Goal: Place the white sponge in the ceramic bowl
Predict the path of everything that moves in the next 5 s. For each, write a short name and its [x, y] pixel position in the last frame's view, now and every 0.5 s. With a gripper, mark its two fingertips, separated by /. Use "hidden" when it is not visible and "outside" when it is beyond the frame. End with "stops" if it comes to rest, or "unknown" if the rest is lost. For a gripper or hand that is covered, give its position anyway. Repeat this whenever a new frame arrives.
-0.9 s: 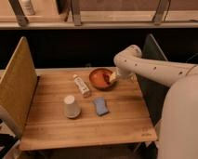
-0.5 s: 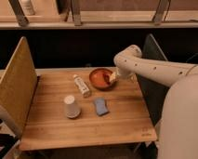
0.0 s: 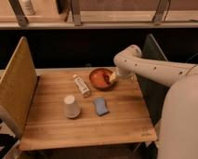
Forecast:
robot's right gripper: [111, 82]/[130, 81] [111, 82]/[130, 81] [111, 82]/[130, 81] [109, 89]/[127, 87] [105, 97]/[124, 92] [97, 104]/[115, 97] [96, 104]/[115, 97] [86, 111]/[102, 100] [87, 105]/[102, 95] [93, 100]/[109, 92] [95, 103]/[111, 95]

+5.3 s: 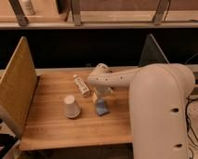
blue-grey sponge: [101, 107] [101, 107] [100, 107] [100, 108] [100, 106] [101, 97] [102, 88] [99, 81] [96, 75] [96, 75] [97, 78]
robot's right gripper: [95, 103]/[111, 95] [96, 106]/[113, 99] [96, 106]/[113, 100] [94, 107]/[105, 103] [97, 106]/[99, 105] [100, 99]/[101, 98] [102, 88]/[103, 87] [99, 76]/[100, 76] [95, 74]/[97, 73] [90, 76]/[102, 71] [88, 77]/[104, 70]

